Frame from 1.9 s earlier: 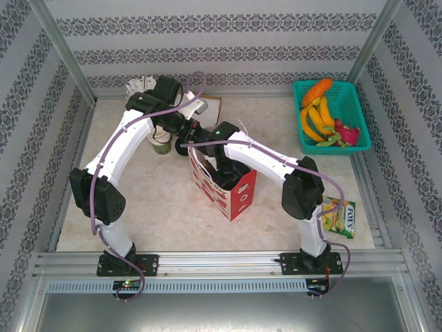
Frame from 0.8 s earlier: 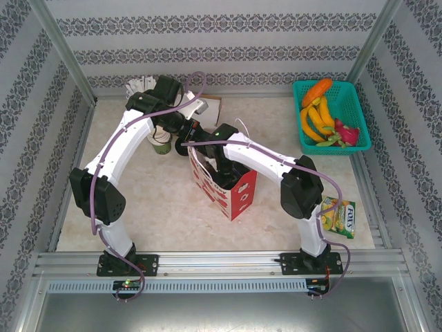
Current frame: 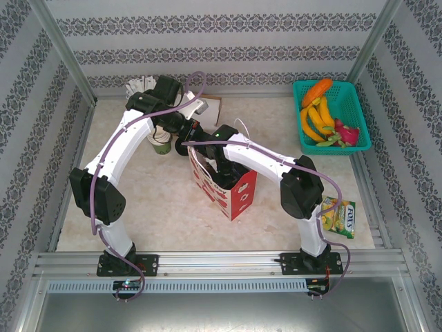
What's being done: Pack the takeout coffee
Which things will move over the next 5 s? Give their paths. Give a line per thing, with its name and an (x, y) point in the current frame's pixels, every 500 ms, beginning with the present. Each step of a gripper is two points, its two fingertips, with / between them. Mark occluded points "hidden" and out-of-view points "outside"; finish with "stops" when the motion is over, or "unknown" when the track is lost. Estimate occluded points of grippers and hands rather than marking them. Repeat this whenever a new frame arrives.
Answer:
paper bag with red print: (222, 176) (222, 176) (222, 175) (222, 175) (222, 175) (222, 175) (222, 175) (222, 174) (220, 171) (220, 169) (219, 167)

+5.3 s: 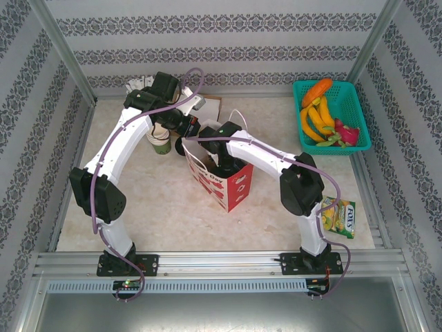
robot's right gripper: (222, 189)/(240, 180) (222, 186)/(241, 176) (221, 185)/(243, 173) (221, 181)/(242, 169) (220, 177)/(242, 164) (219, 171)/(242, 158) (219, 171)/(242, 158) (219, 159)/(243, 147) (243, 139)/(271, 141) (245, 162)/(263, 169) (245, 152)/(249, 153)

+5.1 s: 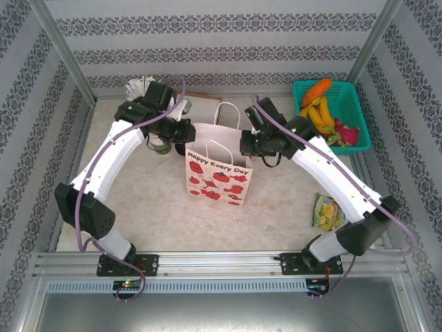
paper bag with red print: (218, 162) (233, 160) (234, 157) (232, 155) stops
coffee cup with black lid: hidden (247, 167) (245, 160) (242, 155) stops
white wrapped straw: (136, 95) (136, 95) (136, 95) (136, 95) (136, 95) (136, 95) (136, 95) (136, 95) (132, 91) (131, 89) (157, 101)
robot's left gripper: (193, 139)/(195, 139) (204, 140)/(207, 140) (201, 141)/(206, 140) (145, 117)/(165, 113) (128, 112)/(137, 98) (132, 109)/(137, 98) (137, 110)/(140, 103) (139, 105)/(139, 104) (128, 94)/(129, 94) (115, 71)/(115, 71) (146, 96)/(147, 96)
robot's right gripper: (245, 147)/(248, 148) (258, 135)/(260, 135) (248, 125)/(252, 124) (235, 113)/(257, 108) (255, 100)/(284, 100) (263, 103)/(292, 104) (264, 104)/(294, 105) (266, 105)/(296, 106) (266, 105)/(296, 105) (269, 97)/(299, 101) (265, 97)/(293, 102)

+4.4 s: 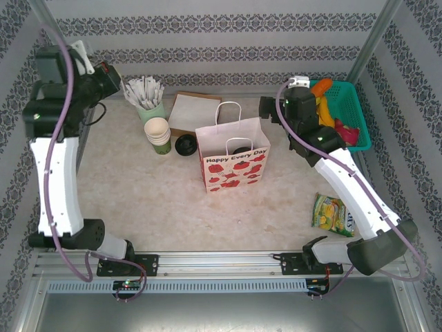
paper bag with red print: (232, 154) (232, 154) (232, 154) (232, 154) (232, 154) (232, 154) (232, 154) (232, 154) (229, 155) (210, 157) (177, 161)
coffee cup with black lid: (242, 154) (242, 154) (242, 154) (242, 154) (242, 154) (242, 154) (242, 154) (242, 154) (240, 156) (221, 159) (191, 163)
white wrapped straw: (126, 87) (152, 99) (177, 110) (200, 125) (212, 148) (220, 156) hidden hidden hidden hidden hidden
robot's left gripper: (116, 74)/(116, 74) (138, 92)/(138, 92) (172, 100)/(172, 100) (188, 111)/(189, 111) (210, 143)/(210, 143) (224, 150)/(228, 151) (207, 134)/(220, 136) (173, 120)/(194, 119) (191, 142)/(203, 141) (183, 142)/(184, 142) (137, 155)/(137, 155)
robot's right gripper: (268, 99)/(298, 102) (266, 97)/(294, 101) (263, 97)/(290, 103) (263, 102)/(291, 107) (263, 105)/(291, 109) (264, 107)/(291, 111) (263, 109)/(290, 112) (264, 109)/(288, 115) (259, 110)/(283, 115) (254, 105)/(278, 111) (215, 105)/(235, 108)

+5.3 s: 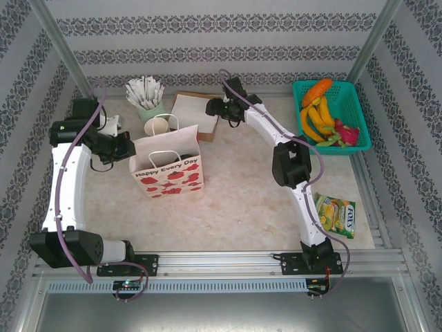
paper bag with red print: (168, 162) (178, 161) (178, 160) (179, 160) (186, 159) (190, 160) (192, 159) (197, 158) (207, 158) (218, 159) (220, 159)
coffee cup with black lid: (184, 163) hidden hidden (194, 160) (199, 158) hidden hidden hidden hidden hidden hidden
brown cardboard napkin tray: (194, 115) (194, 115) (204, 121) (216, 125) (229, 127) (229, 127) (230, 127) (239, 130) (259, 135) (263, 136) (263, 136)
white paper napkin: (194, 113) (194, 113) (204, 118) (216, 123) (229, 124) (229, 124) (233, 125) (251, 128) (273, 129) (278, 117) (282, 98)
robot's left gripper: (134, 153)/(135, 153) (140, 150)/(141, 150) (140, 147)/(141, 147) (140, 148)/(141, 148) (153, 150)/(153, 150) (154, 147)/(154, 147) (154, 146)/(155, 145) (161, 146)/(162, 146) (173, 141)/(173, 141) (187, 141)/(188, 141) (180, 137)/(195, 136)
robot's right gripper: (210, 111)/(226, 115) (201, 113)/(215, 116) (199, 124)/(214, 126) (228, 131)/(244, 132) (224, 124)/(243, 124) (227, 132)/(238, 131) (235, 129)/(236, 128) (256, 136)/(257, 136) (285, 139)/(285, 139) (283, 122)/(283, 122) (295, 113)/(296, 113)

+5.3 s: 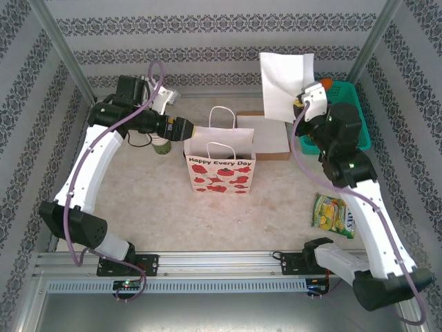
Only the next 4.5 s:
white paper napkin: (285, 86) (231, 102) (217, 125) (212, 135) (211, 139) (215, 138) (214, 135) (211, 135) (216, 136) (224, 137)
robot's left gripper: (177, 124)/(195, 131) (184, 114)/(196, 132) (190, 115)/(198, 131) (185, 114)/(198, 129) (169, 114)/(190, 125) (179, 128)/(191, 143) (184, 129)/(194, 141) (202, 130)/(203, 131) (206, 133)/(206, 133) (207, 138)/(207, 139)
robot's right gripper: (297, 102)/(298, 102) (242, 113)/(242, 112) (232, 130)/(232, 129) (230, 140)/(230, 139) (227, 148)/(227, 148) (229, 145)/(229, 145) (228, 139)/(228, 138) (228, 149)/(229, 124) (232, 135)/(243, 108) (227, 137)/(232, 118)

